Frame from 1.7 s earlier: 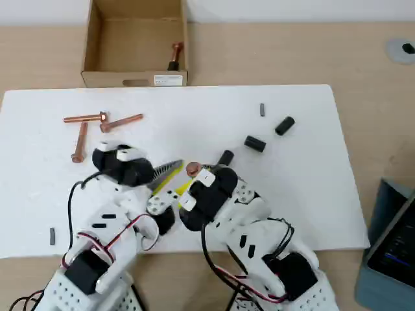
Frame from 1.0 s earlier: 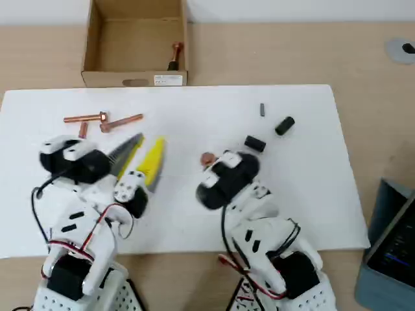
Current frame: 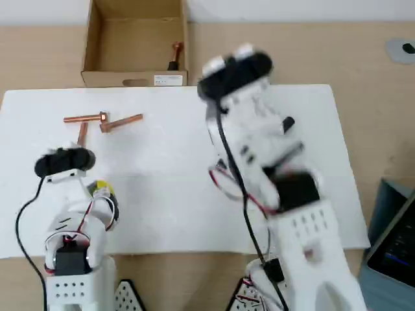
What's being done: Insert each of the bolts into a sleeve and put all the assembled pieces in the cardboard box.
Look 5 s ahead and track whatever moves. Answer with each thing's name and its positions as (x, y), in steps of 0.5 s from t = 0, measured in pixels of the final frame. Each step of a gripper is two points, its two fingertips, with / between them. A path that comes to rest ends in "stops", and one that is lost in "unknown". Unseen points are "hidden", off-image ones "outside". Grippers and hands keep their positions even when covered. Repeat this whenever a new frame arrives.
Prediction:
copper bolt: hidden hidden hidden hidden hidden (147, 67) (150, 66) (157, 66) (165, 66) stops
right gripper: (212, 101)/(223, 96) (184, 54)/(195, 49) (168, 51)/(178, 48) (154, 67)/(164, 66) (149, 70)/(162, 70) (152, 67)/(168, 66) (163, 66)/(177, 65) (179, 70)/(193, 67) (208, 76)/(222, 73) (226, 116)/(241, 112) (226, 133)/(241, 131)

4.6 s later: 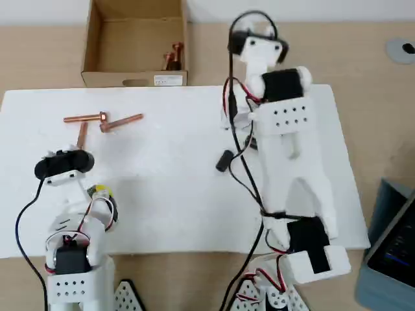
black sleeve: (224, 161) (224, 161) (224, 161) (224, 161) (222, 156) (220, 152) hidden hidden hidden (271, 173) (284, 170)
left gripper: (96, 186)/(99, 186) (96, 186)/(99, 186) (96, 186)/(99, 186) (96, 186)/(99, 186) (96, 186)/(99, 186) (96, 186)/(99, 186) (95, 185)/(99, 185) (95, 184)/(98, 184) (90, 156)/(94, 156) (84, 126)/(89, 127) (80, 118)/(84, 120)
right gripper: (230, 124)/(244, 121) (225, 135)/(241, 134) (220, 145)/(237, 147) (215, 155)/(233, 161) (215, 153)/(230, 157) (215, 151)/(226, 154) (229, 154)/(240, 156) (243, 157)/(254, 157) (253, 167)/(265, 168) (264, 177)/(277, 179) (277, 172)/(289, 175)

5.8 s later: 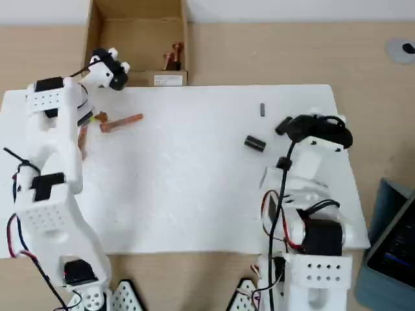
copper bolt: (86, 118) (86, 117) (87, 116) (87, 115) hidden hidden hidden (87, 119) (87, 119) (87, 117) (86, 108)
copper bolt: (82, 143) (82, 143) (82, 143) (81, 143) (79, 143) (79, 143) (79, 143) (79, 143) (79, 143) (87, 144) (99, 145)
left gripper: (86, 115)/(91, 121) (87, 113)/(92, 120) (87, 111)/(93, 118) (89, 109)/(95, 118) (94, 111)/(101, 124) (94, 108)/(101, 120) (94, 104)/(101, 117) (93, 102)/(100, 115) (93, 109)/(100, 122) (93, 112)/(98, 122) (91, 103)/(95, 111)

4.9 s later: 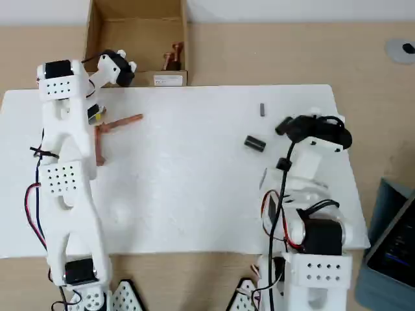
black sleeve: (284, 165) (283, 167) (286, 163) (284, 163) (265, 161) (245, 159) hidden hidden hidden hidden hidden
copper bolt: (88, 115) (78, 80) (84, 40) (102, 113) (104, 129) (106, 145) (124, 155) (136, 147) (151, 148) (165, 155) (174, 163)
left gripper: (93, 111)/(97, 119) (82, 74)/(88, 80) (86, 36)/(91, 41) (104, 107)/(110, 112) (105, 127)/(112, 130) (106, 146)/(113, 147) (122, 156)/(131, 155) (128, 141)/(138, 139) (144, 141)/(154, 140) (158, 148)/(168, 147) (168, 157)/(179, 157)
right gripper: (278, 167)/(290, 170) (277, 168)/(289, 172) (279, 165)/(292, 167) (278, 167)/(290, 167) (258, 165)/(271, 163) (239, 163)/(252, 159) (221, 169)/(232, 163) (203, 183)/(213, 175) (193, 193)/(202, 184) (189, 197)/(198, 188) (189, 197)/(198, 188)

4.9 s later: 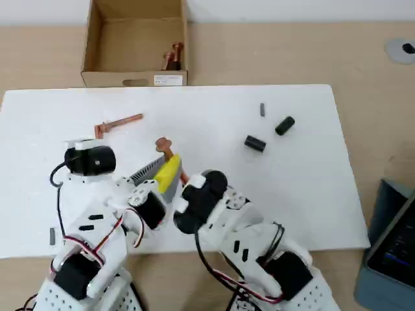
copper bolt: (174, 162) (175, 169) (178, 177) (185, 184) (191, 187) (191, 187) (198, 182) hidden hidden hidden hidden
left gripper: (167, 155)/(178, 155) (169, 164)/(180, 163) (173, 174)/(184, 172) (180, 181)/(190, 180) (175, 177)/(188, 180) (153, 167)/(176, 172) (117, 163)/(121, 164) (98, 174)/(101, 174) stops
right gripper: (189, 197)/(198, 188) (189, 197)/(198, 187) (189, 197)/(198, 188) (190, 197)/(199, 188) (191, 196)/(200, 187) (191, 196)/(200, 187) (209, 182)/(220, 174) (220, 143)/(231, 137) (200, 96)/(211, 92) (176, 73)/(187, 70) (155, 55)/(165, 54)

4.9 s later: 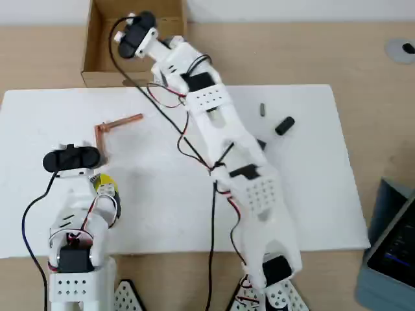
copper bolt: hidden hidden (140, 49) (138, 49) (148, 50) (160, 50) stops
right gripper: (158, 55)/(167, 53) (147, 54)/(157, 56) (150, 55)/(162, 48) (169, 62)/(180, 49) (194, 69)/(204, 57) (217, 75)/(228, 64) (239, 111)/(250, 99) (249, 141)/(259, 126) (251, 150)/(260, 135) (252, 150)/(258, 137) (250, 147)/(255, 136)

